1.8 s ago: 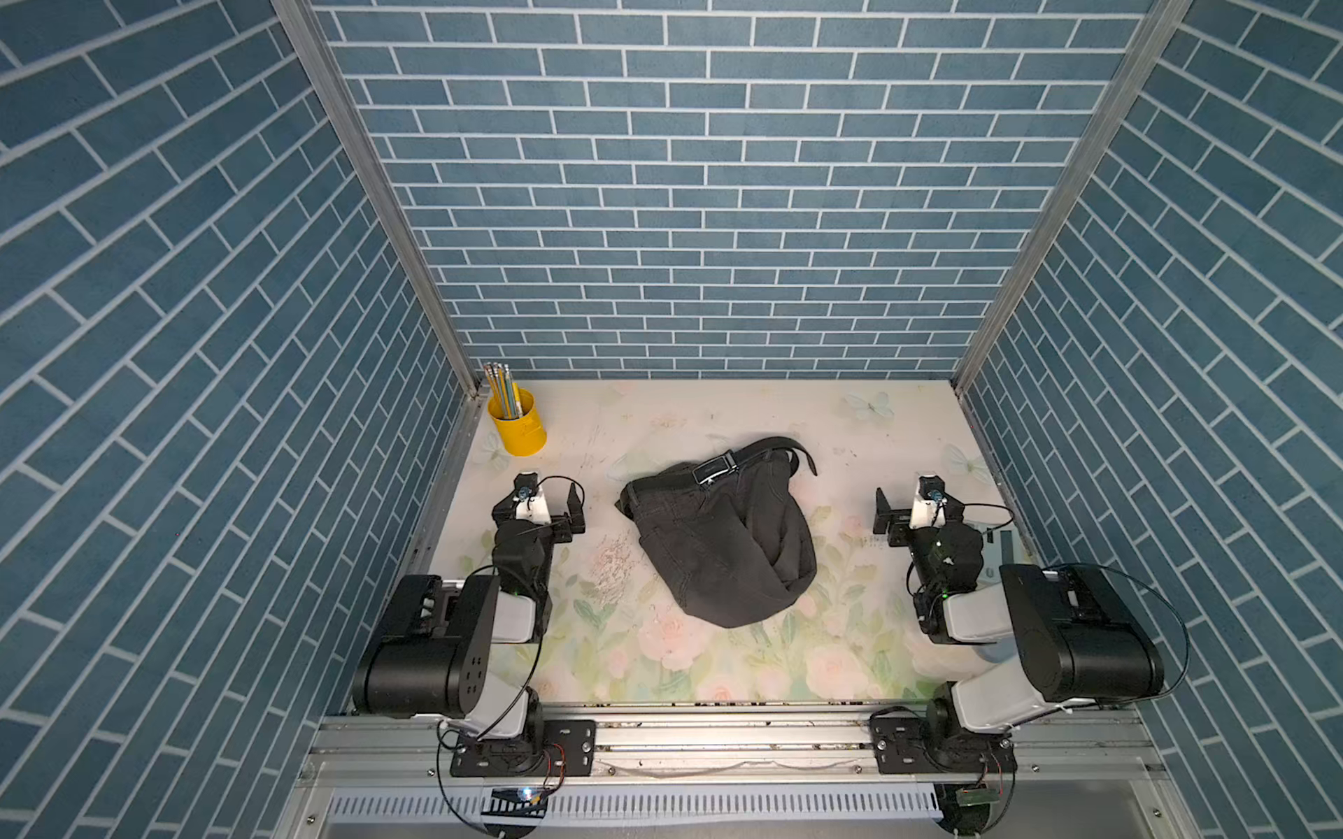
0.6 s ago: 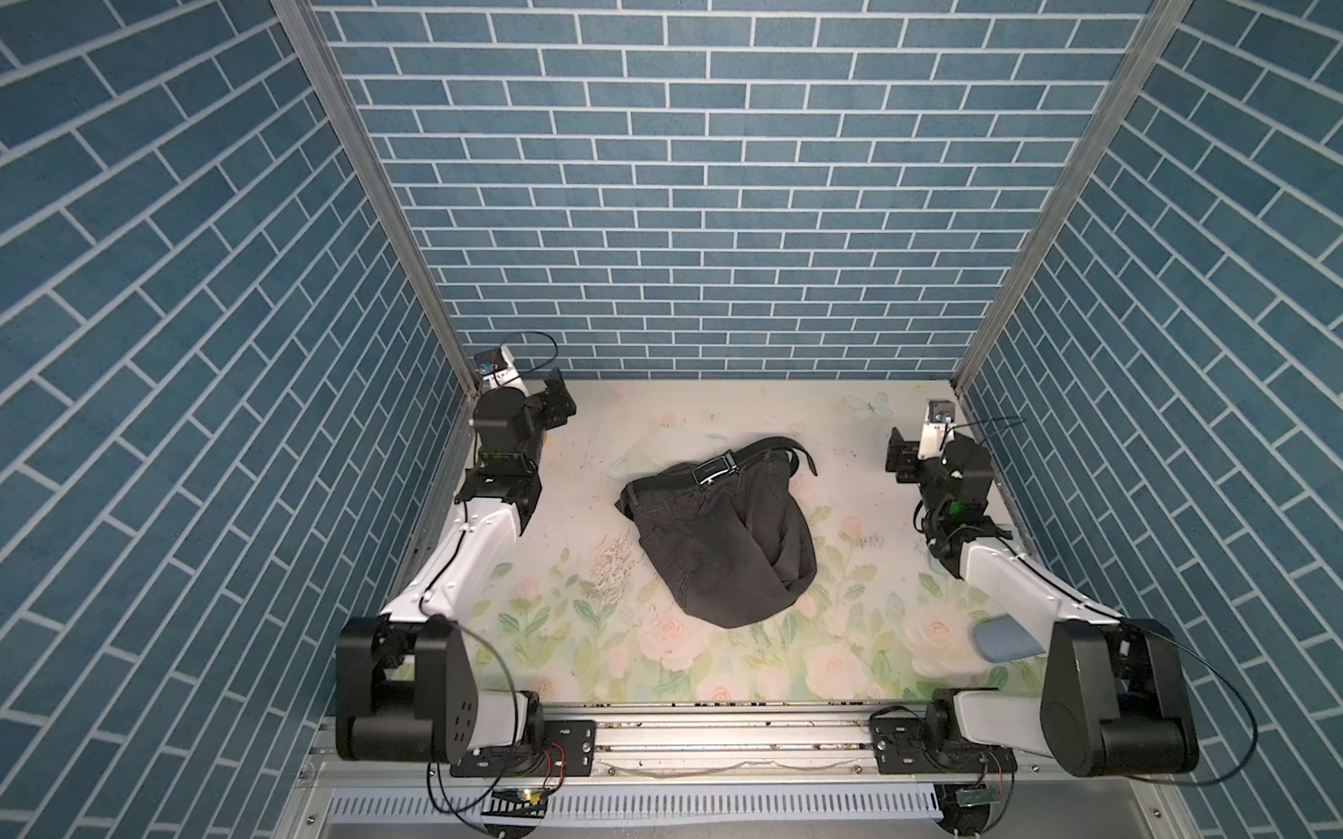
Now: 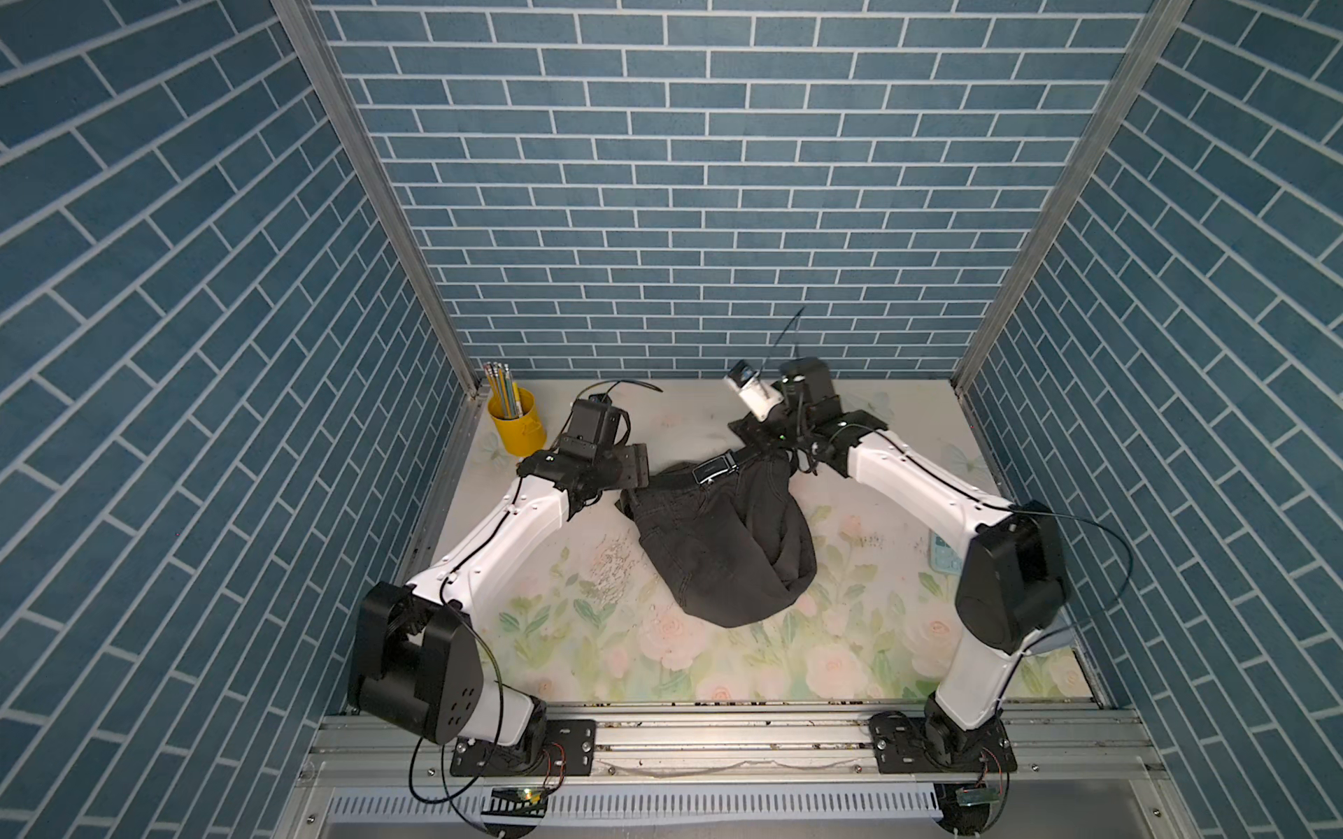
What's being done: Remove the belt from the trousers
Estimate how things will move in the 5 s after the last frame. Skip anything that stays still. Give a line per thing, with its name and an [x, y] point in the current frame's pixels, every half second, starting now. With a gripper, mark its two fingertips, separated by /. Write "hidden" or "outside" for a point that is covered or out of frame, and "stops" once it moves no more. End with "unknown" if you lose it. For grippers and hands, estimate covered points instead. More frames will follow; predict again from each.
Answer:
black belt with silver buckle: [720, 466] [720, 466] [721, 468] [721, 471] [723, 471] [724, 468] [729, 476] [735, 487] [741, 497] [740, 500] [731, 484]
dark grey trousers: [724, 535] [724, 535] [725, 537] [726, 538] [726, 538] [726, 535] [722, 541] [717, 550] [711, 558] [697, 546] [690, 536]
left gripper: [636, 482]/[644, 449] [663, 499]/[655, 470] [671, 504]/[671, 479] [679, 510]/[688, 489] [683, 511]/[695, 494] [686, 510]/[695, 497] [682, 508]/[691, 498] [677, 507]/[686, 500] [672, 505]/[682, 501] [669, 484]/[680, 477] [679, 475]/[680, 456]
right gripper: [732, 430]/[758, 440] [728, 445]/[749, 459] [727, 457]/[746, 469] [726, 469]/[744, 479] [728, 473]/[743, 480] [732, 470]/[743, 477] [738, 478]/[748, 485] [745, 489]/[754, 495] [751, 499]/[760, 505] [741, 504]/[750, 510] [731, 486]/[738, 493]

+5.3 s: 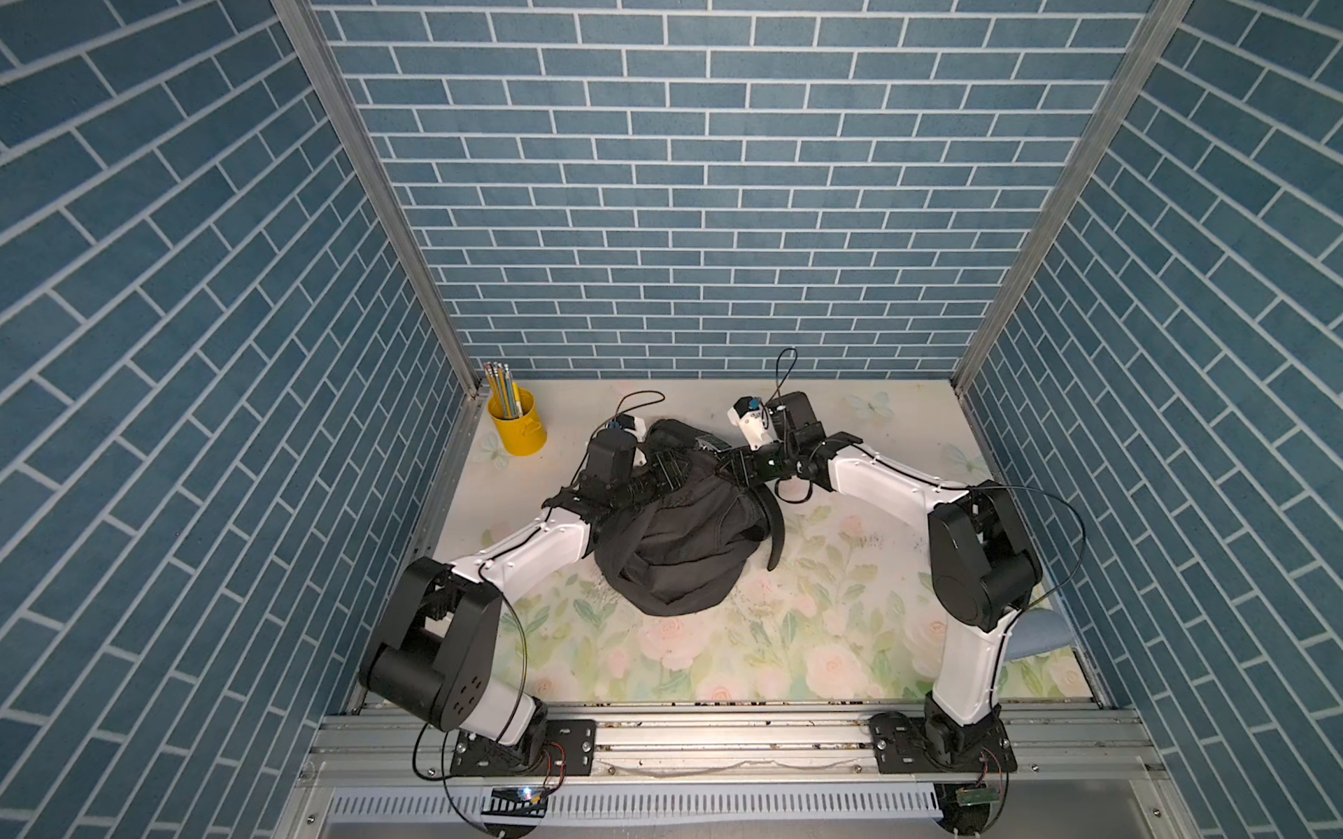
black belt with silver buckle: [720, 461] [720, 461] [720, 461] [720, 461] [720, 461] [720, 461] [722, 461] [724, 461] [732, 471] [741, 483] [743, 489]
left gripper: [684, 476]/[671, 447] [663, 459]/[646, 436] [674, 447]/[661, 426] [682, 436]/[694, 415] [678, 443]/[683, 424] [675, 454]/[669, 438] [673, 455]/[667, 441] [672, 457]/[666, 444] [686, 462]/[680, 451] [698, 469]/[692, 459] [697, 471]/[691, 461]

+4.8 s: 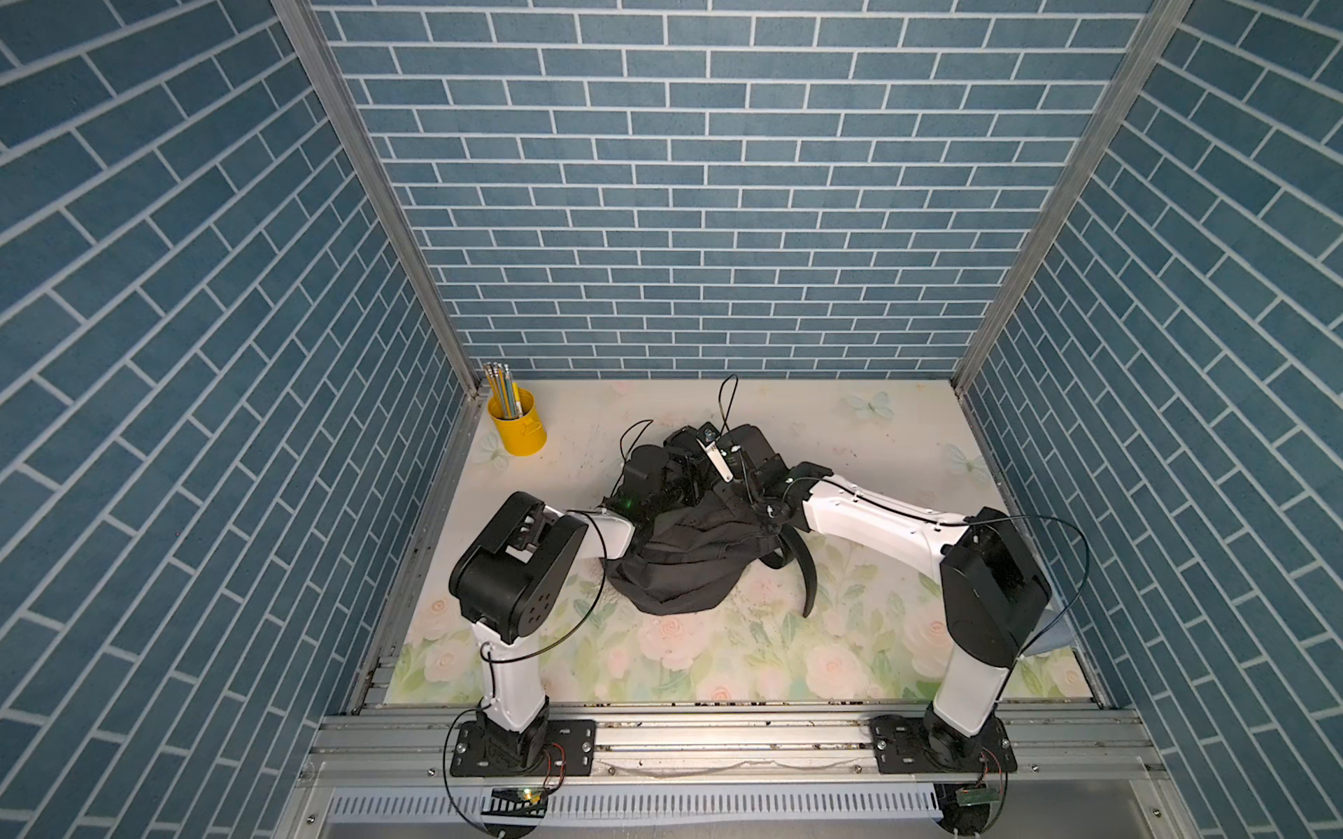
left gripper: [701, 474]/[695, 464] [692, 467]/[686, 456] [683, 459]/[677, 449] [674, 454]/[668, 444] [667, 461]/[661, 451] [674, 469]/[668, 459] [680, 477]/[675, 466] [686, 485]/[682, 474] stops
right gripper: [728, 485]/[737, 493] [727, 472]/[736, 482] [727, 459]/[735, 470] [725, 450]/[734, 463] [720, 455]/[730, 470] [723, 459]/[734, 475] [725, 464]/[739, 480] [728, 468]/[743, 485] stops

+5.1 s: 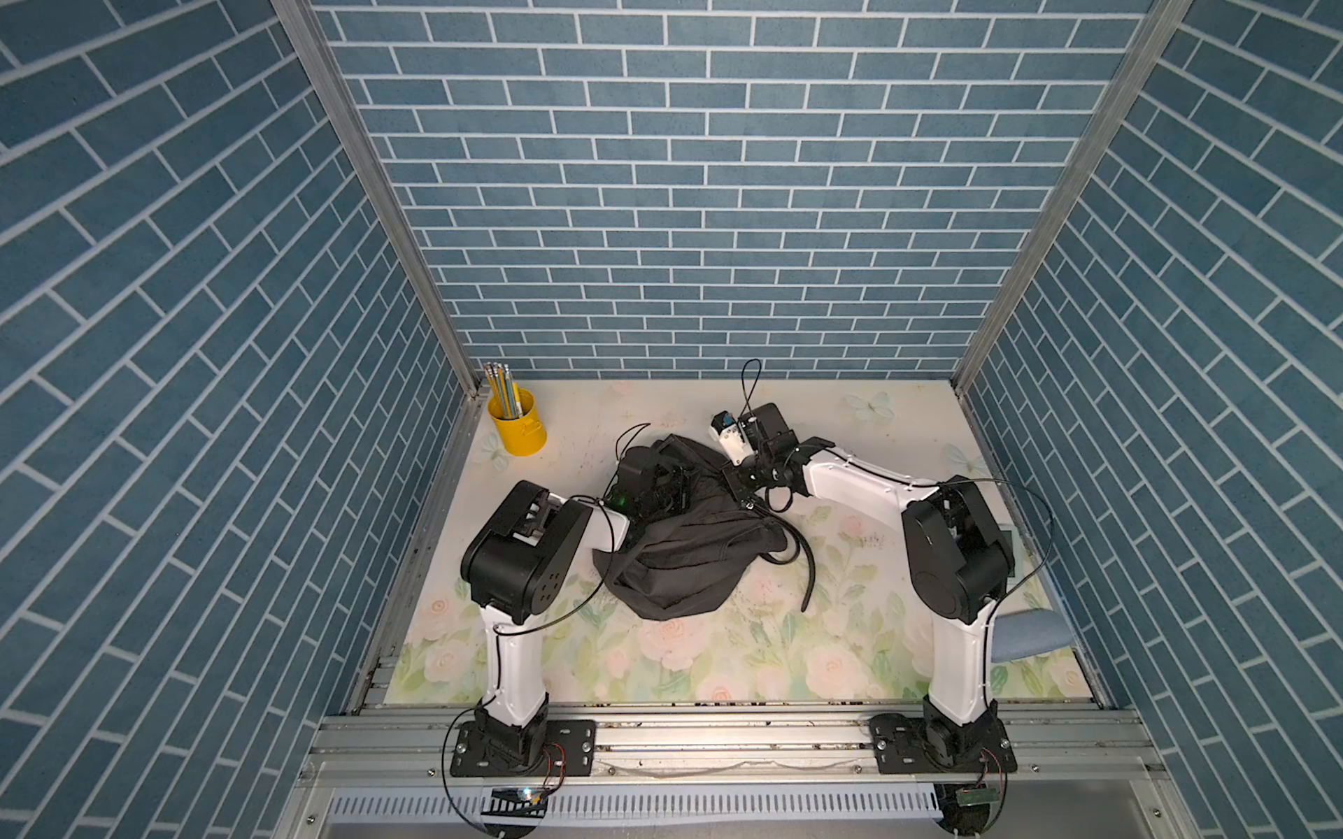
black belt with silver buckle: [741, 495] [741, 495] [741, 495] [735, 487] [711, 462] [686, 445] [636, 438] [487, 434] [571, 434] [563, 452] [538, 469]
dark grey trousers: [686, 533] [686, 533] [686, 533] [682, 531] [674, 526] [669, 526] [661, 535] [611, 537] [590, 545] [590, 545] [604, 543]
left gripper: [688, 487]/[684, 476] [690, 487]/[686, 476] [690, 487]/[686, 476] [678, 472]/[674, 461] [653, 447]/[648, 436] [617, 438]/[613, 428] [544, 420]/[539, 411] [376, 344]/[368, 342] [524, 407]/[518, 398] [578, 462]/[566, 439] [656, 513]/[673, 504]
right gripper: [732, 478]/[745, 491] [736, 482]/[745, 491] [737, 482]/[745, 491] [728, 472]/[737, 480] [707, 451]/[713, 459] [701, 451]/[707, 459] [688, 455]/[697, 468] [839, 472]/[847, 489] [816, 457]/[820, 482] [767, 437]/[786, 458] [738, 435]/[760, 453]

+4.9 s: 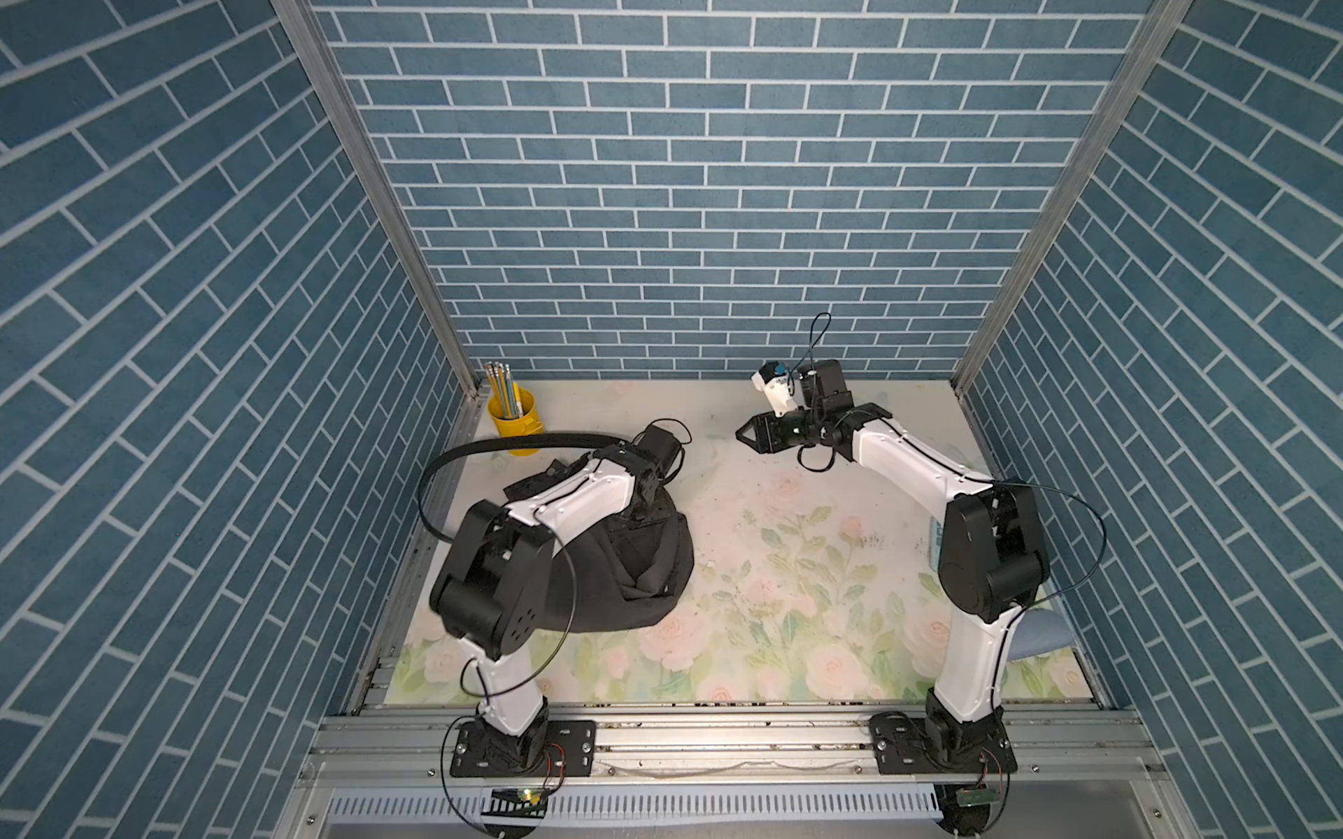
black belt with silver buckle: [529, 470] [576, 466] [617, 472] stops
dark grey trousers: [592, 545] [655, 536] [744, 542] [772, 545] [765, 545] [762, 545] [754, 542] stops
left gripper: [646, 516]/[665, 505] [694, 502]/[705, 496] [758, 504]/[769, 498] [768, 516]/[779, 511] [758, 522]/[768, 518] [756, 519]/[767, 515] [748, 506]/[758, 502] stops
right gripper: [737, 432]/[758, 451] [746, 446]/[767, 463] [776, 428]/[792, 450] [778, 423]/[794, 443] [771, 425]/[792, 439] [772, 428]/[792, 446] [757, 415]/[774, 439] [719, 395]/[736, 420] [727, 405]/[742, 430] [754, 425]/[768, 450] [744, 407]/[761, 429]

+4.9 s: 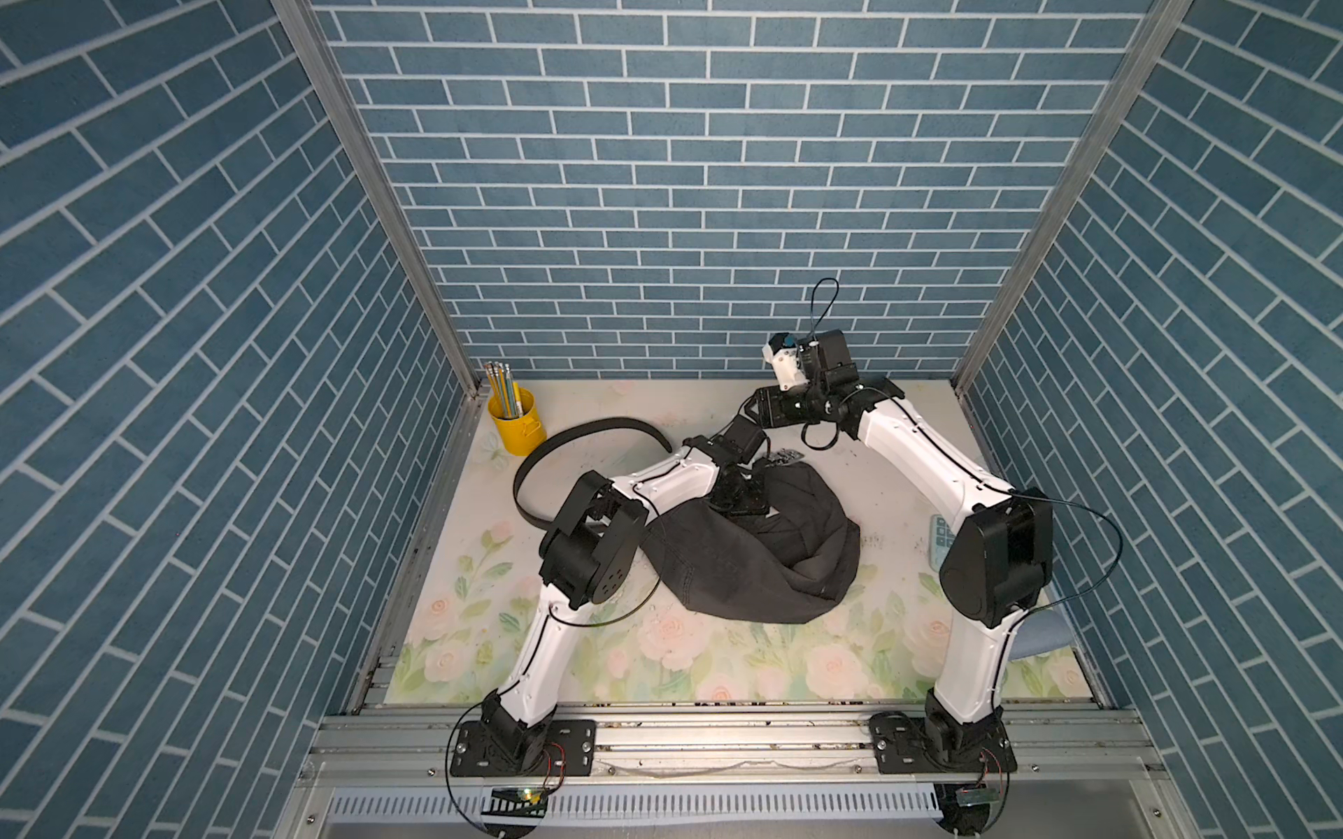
black belt with silver buckle: [619, 472] [619, 472] [617, 472] [613, 473] [611, 474] [611, 474] [611, 474] [617, 470] [656, 447] [702, 428] [737, 429]
dark grey trousers: [751, 541] [751, 541] [748, 539] [740, 537] [737, 537] [735, 536] [736, 536] [742, 535] [757, 522] [762, 512] [735, 507]
left gripper: [743, 512]/[753, 508] [744, 512]/[755, 508] [739, 511]/[750, 506] [730, 509]/[740, 504] [726, 508]/[737, 503] [725, 508]/[735, 503] [726, 507]/[736, 503] [729, 504]/[739, 500] [726, 500]/[737, 496] [706, 499]/[716, 495] [668, 492]/[679, 487]
right gripper: [741, 405]/[758, 428] [756, 413]/[775, 435] [786, 439]/[801, 461] [791, 453]/[805, 473] [771, 447]/[789, 461] [757, 442]/[774, 455] [758, 445]/[770, 455] [779, 450]/[787, 457] [830, 451]/[837, 457] [875, 456]/[882, 462] [919, 460]/[925, 466]

